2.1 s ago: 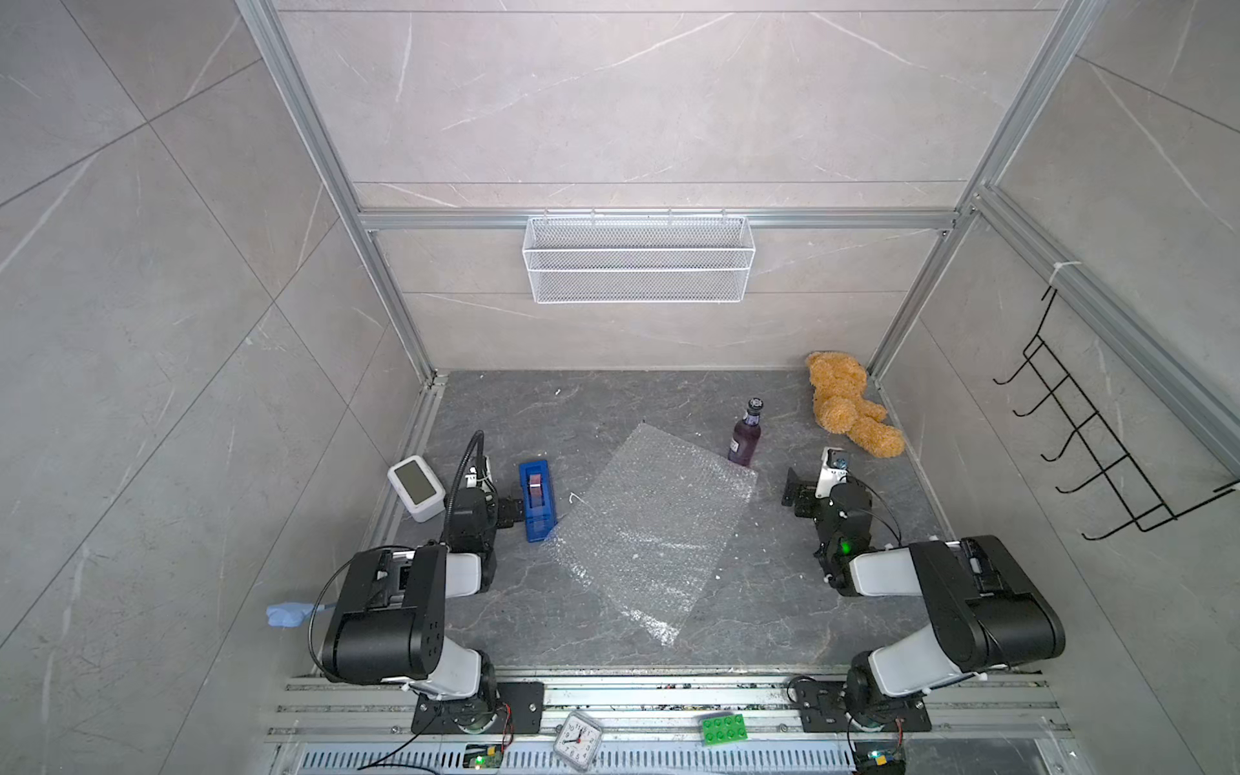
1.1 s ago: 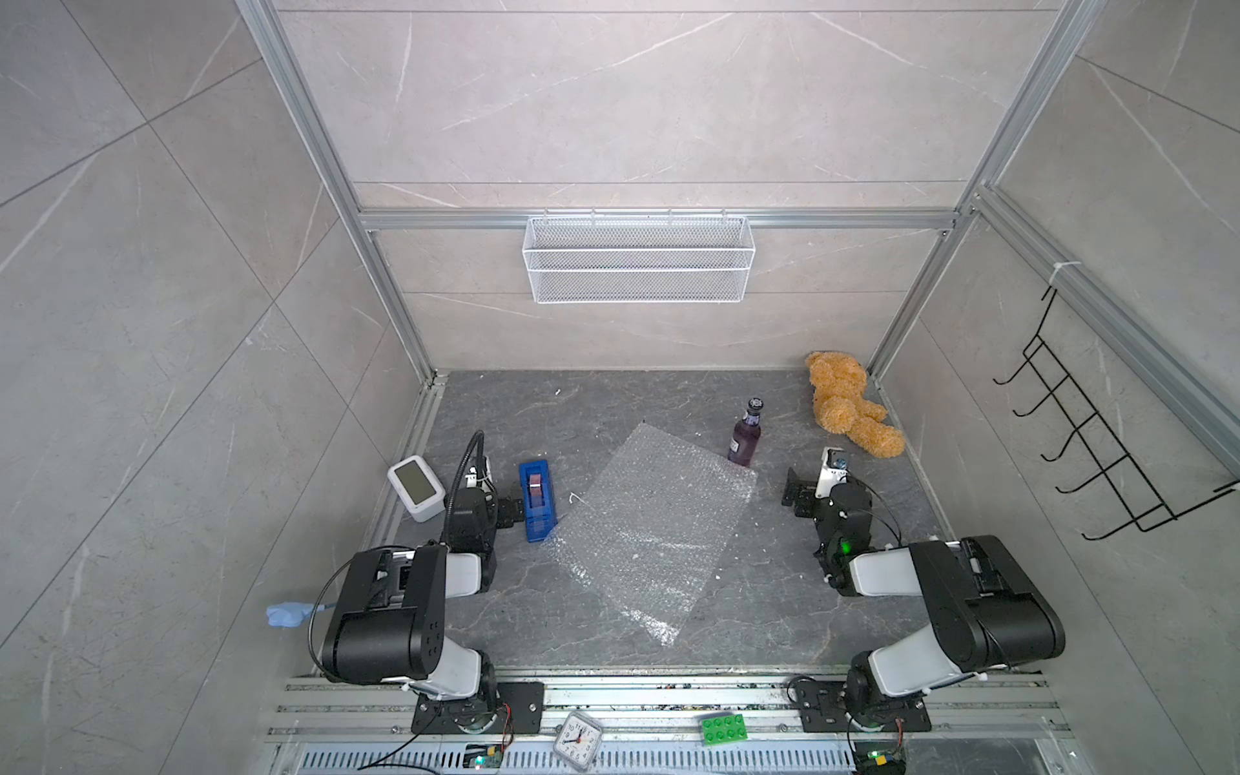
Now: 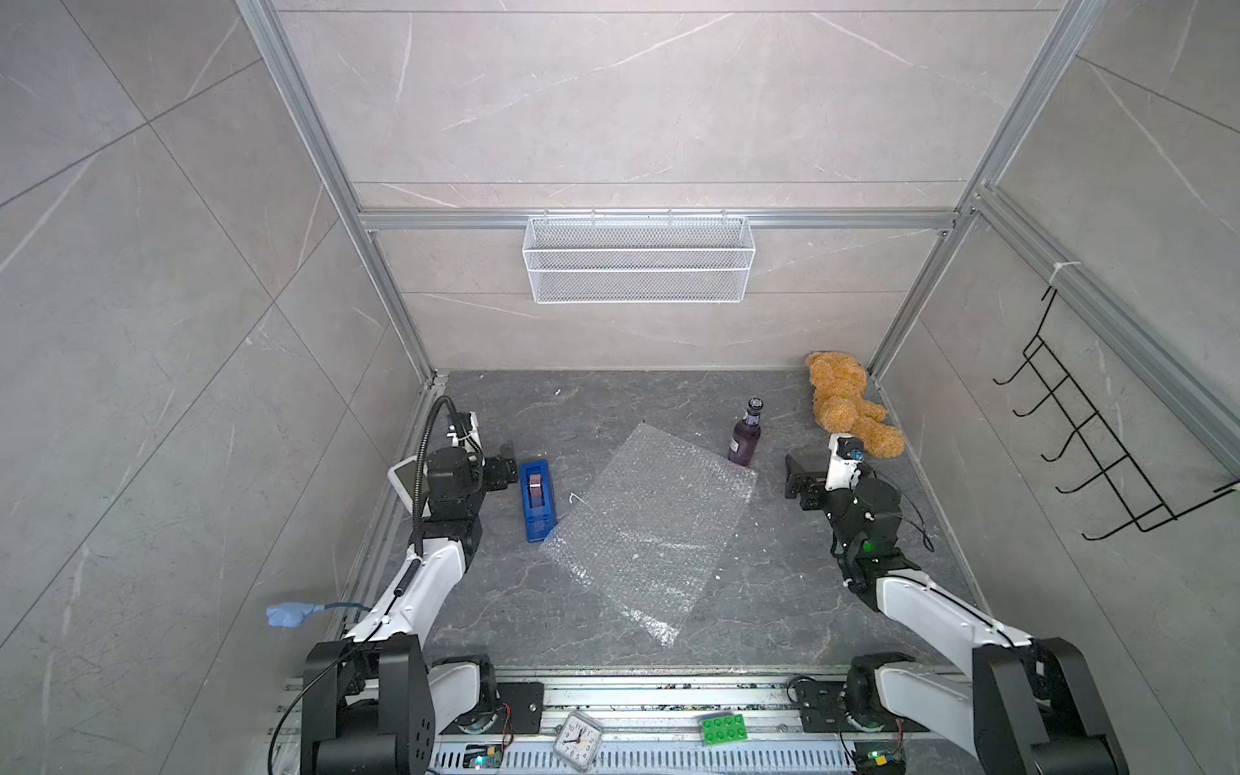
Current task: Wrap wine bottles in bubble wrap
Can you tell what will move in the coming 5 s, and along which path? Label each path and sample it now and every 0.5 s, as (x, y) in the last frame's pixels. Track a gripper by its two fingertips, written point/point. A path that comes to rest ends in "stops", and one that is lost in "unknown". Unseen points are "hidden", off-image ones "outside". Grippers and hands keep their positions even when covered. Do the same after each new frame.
purple bottle: (746, 434) (746, 434) (746, 434) (746, 434) (746, 434) (745, 431) (746, 424) (761, 433) (771, 458) (731, 501) (691, 544)
robot's left gripper: (467, 449)/(512, 444) (548, 456)/(587, 462) (563, 453)/(600, 462) (562, 452)/(600, 462) (560, 454)/(598, 464) (560, 467)/(595, 476) (572, 493)/(603, 504) (644, 566)/(655, 576) (708, 558)/(720, 568) (661, 558)/(681, 572) (582, 579)/(601, 580)
robot's right gripper: (787, 457)/(834, 455) (740, 466)/(775, 458) (731, 439)/(770, 435) (727, 425)/(767, 423) (729, 424)/(757, 422) (724, 423)/(747, 418) (724, 398)/(748, 391) (740, 411)/(766, 406) (758, 437)/(785, 430) (728, 460)/(751, 446) (657, 542)/(671, 518)

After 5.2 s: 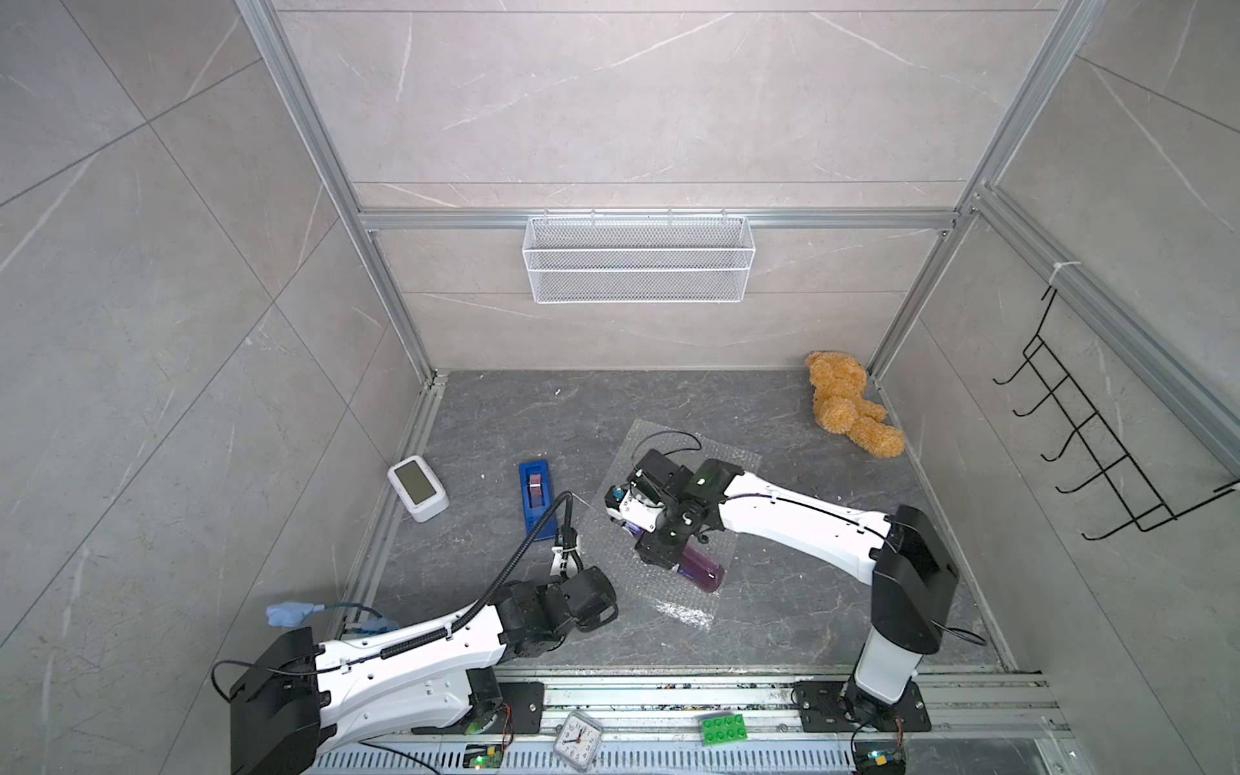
purple bottle: (678, 558) (665, 558) (656, 558) (647, 558) (647, 558) (647, 558) (648, 556) (651, 551) (654, 545) stops
robot's left gripper: (570, 587)/(589, 586) (561, 593)/(579, 591) (553, 593)/(572, 590) (549, 593)/(573, 590) (568, 593)/(593, 580) (598, 599)/(620, 584) (617, 591)/(633, 579) (628, 574)/(629, 573) (641, 552)/(642, 551) (631, 550)/(632, 550) (628, 551)/(629, 550)
robot's right gripper: (645, 559)/(658, 534) (623, 559)/(635, 534) (629, 572)/(639, 546) (629, 575)/(641, 540) (636, 571)/(653, 538) (644, 555)/(661, 540) (651, 545)/(666, 533) (655, 546)/(666, 536) (668, 541)/(686, 524) (676, 580)/(694, 553) (671, 586)/(681, 573)

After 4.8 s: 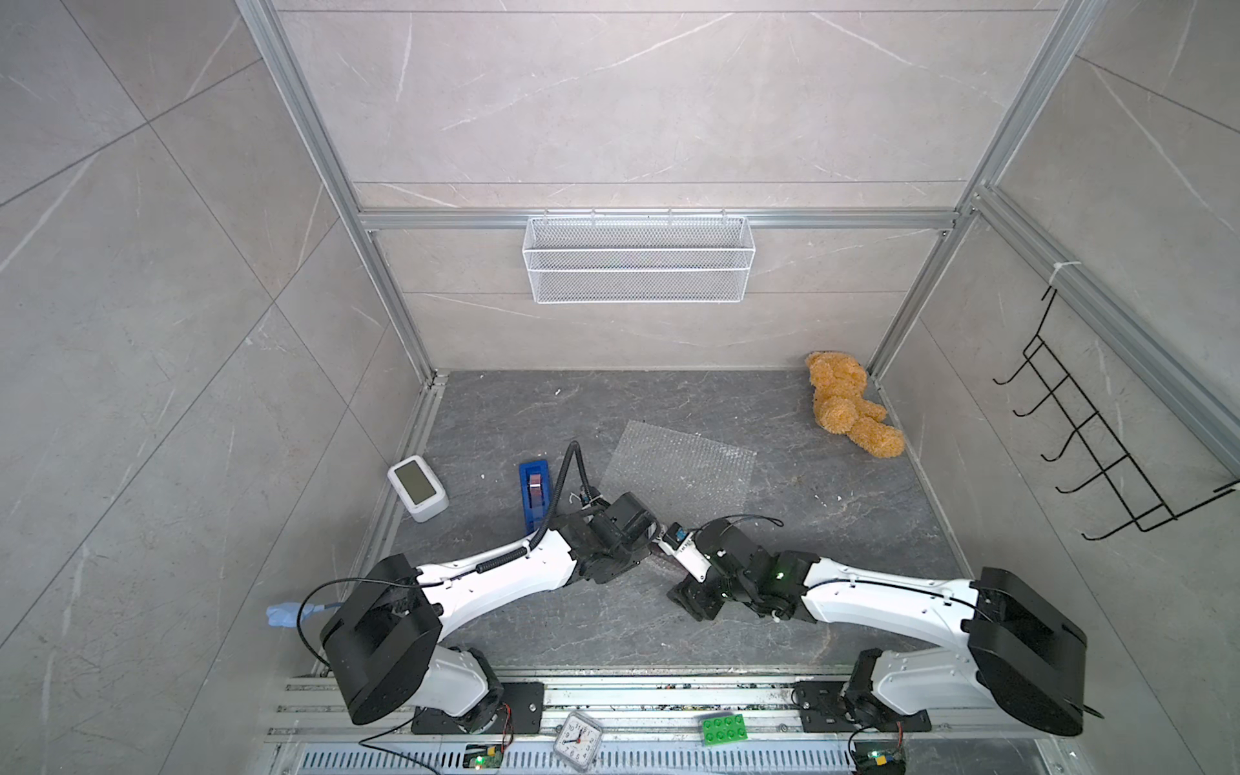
robot's left gripper: (629, 550)/(630, 550) (618, 548)/(629, 544) (628, 551)/(632, 552) (638, 566)/(643, 567) (652, 531)/(658, 533) (657, 521)/(664, 524) (657, 518)/(664, 521) (660, 517)/(667, 519) (661, 516)/(668, 517) (656, 517)/(666, 518) (618, 506)/(635, 508)
robot's right gripper: (669, 595)/(688, 570) (679, 566)/(681, 565) (679, 558)/(683, 555) (681, 558)/(689, 552) (684, 559)/(707, 544) (685, 547)/(712, 532) (678, 565)/(695, 529) (666, 565)/(673, 527) (668, 552)/(673, 518) (668, 552)/(671, 525) (668, 559)/(671, 533)

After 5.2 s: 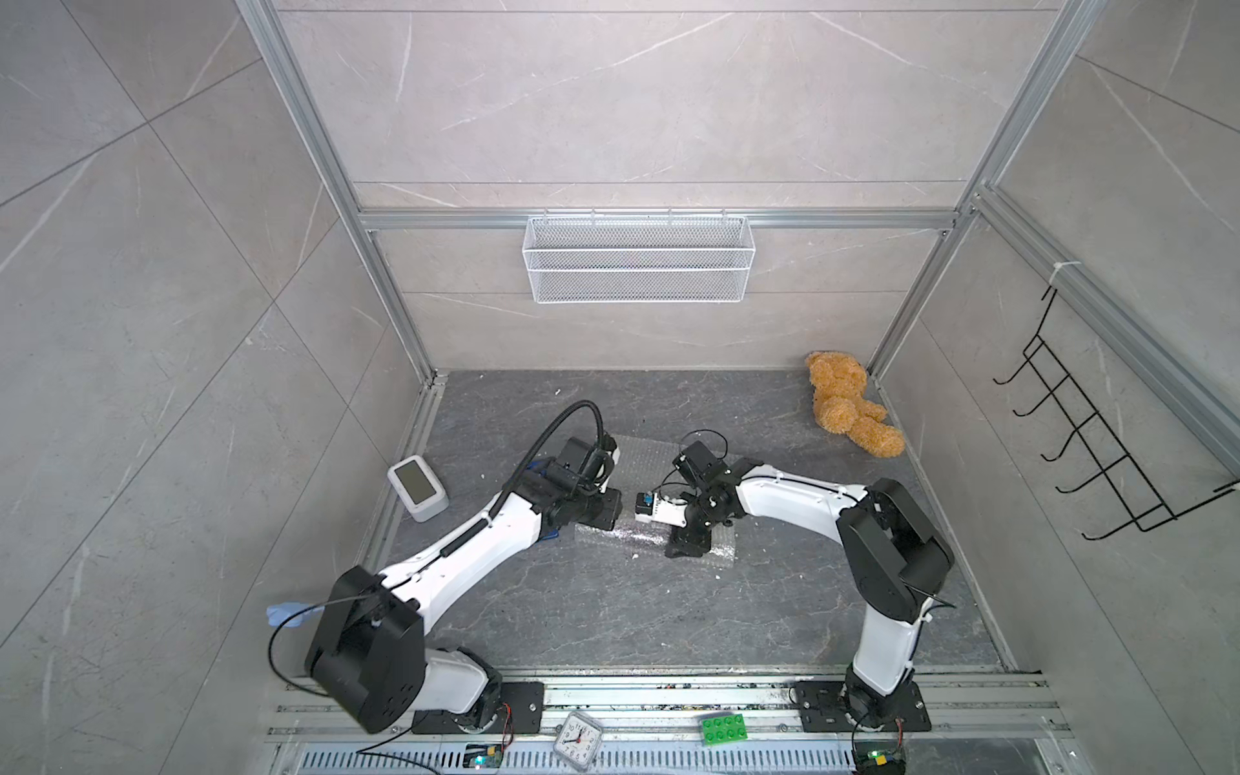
purple bottle: (659, 539) (659, 540) hidden hidden hidden (661, 554) (661, 560) (657, 565) stops
clear bubble wrap sheet: (663, 502) (663, 503) (664, 505) (665, 506) (666, 508) (664, 517) (657, 533) (653, 536) stops
robot's left gripper: (603, 505)/(620, 510) (624, 557)/(633, 581) (650, 535)/(649, 567) (658, 527)/(653, 562) (661, 533)/(658, 560) (658, 552)/(660, 580) (657, 555)/(660, 579) (655, 557)/(660, 574) (653, 565)/(659, 579) (649, 569)/(655, 583) (639, 564)/(646, 584)
robot's right gripper: (669, 556)/(671, 532) (670, 557)/(672, 537) (671, 560)/(674, 542) (672, 560)/(675, 542) (678, 561)/(684, 534) (696, 525)/(711, 500) (719, 543)/(742, 511) (684, 587)/(692, 543) (673, 583)/(670, 543) (672, 584)/(667, 554) (669, 588)/(664, 559)

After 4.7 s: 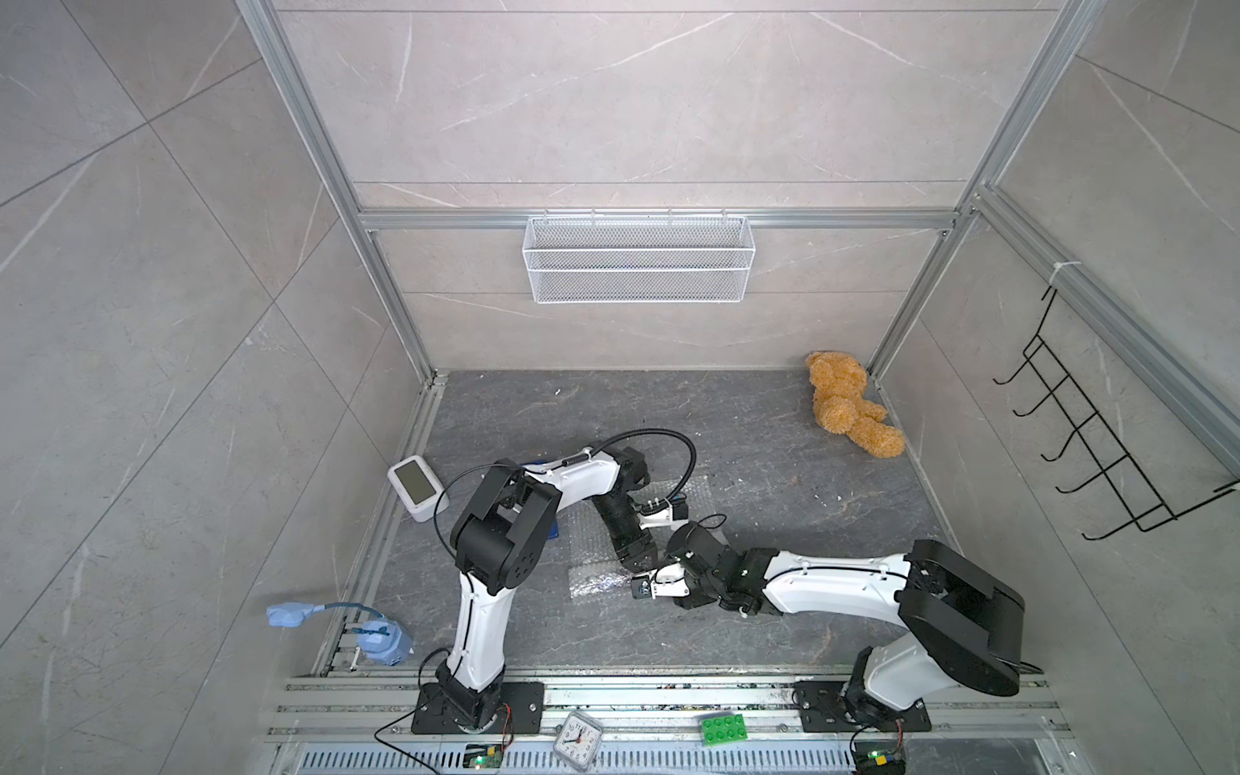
robot's left gripper: (647, 569)/(653, 583) (619, 546)/(631, 571) (578, 519)/(592, 557) (634, 549)/(629, 589) (648, 536)/(645, 575) (651, 546)/(650, 573) (646, 556)/(647, 583) (644, 558)/(647, 580) stops
robot's right gripper: (672, 583)/(668, 555) (670, 587)/(667, 558) (672, 576)/(672, 554) (671, 569)/(672, 553) (672, 571)/(673, 552) (679, 568)/(680, 541) (708, 543)/(724, 511) (699, 556)/(716, 517) (681, 586)/(681, 544) (669, 579)/(663, 541) (669, 576)/(664, 547)

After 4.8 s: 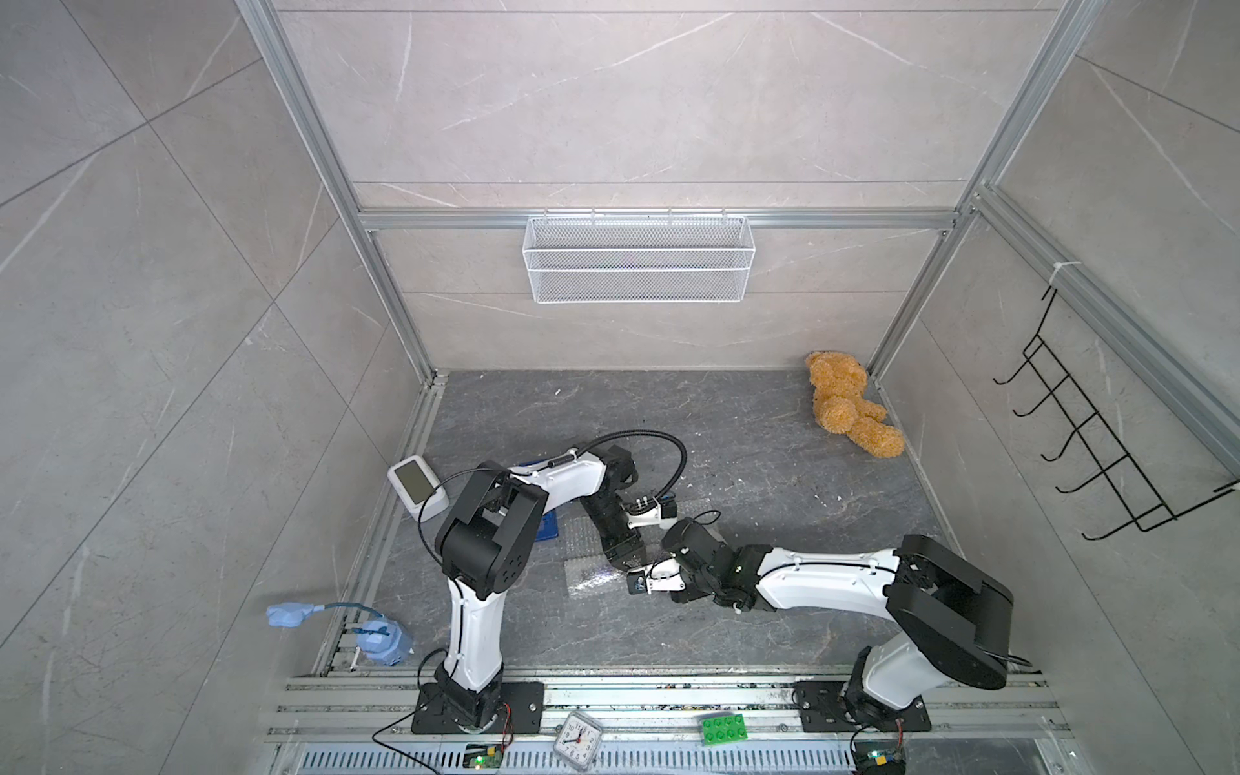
robot's left gripper: (637, 563)/(643, 578) (628, 551)/(639, 581) (596, 504)/(613, 545) (587, 501)/(604, 553) (640, 541)/(639, 587) (651, 539)/(649, 580) (655, 545)/(653, 574) (656, 548)/(654, 575) (653, 556)/(653, 580) stops
robot's right gripper: (669, 578)/(663, 545) (670, 581)/(666, 552) (676, 585)/(675, 557) (674, 574)/(676, 555) (674, 571)/(676, 555) (675, 579)/(679, 559) (680, 565)/(685, 536) (712, 542)/(732, 508) (704, 556)/(724, 516) (689, 583)/(698, 539) (686, 589)/(685, 544)

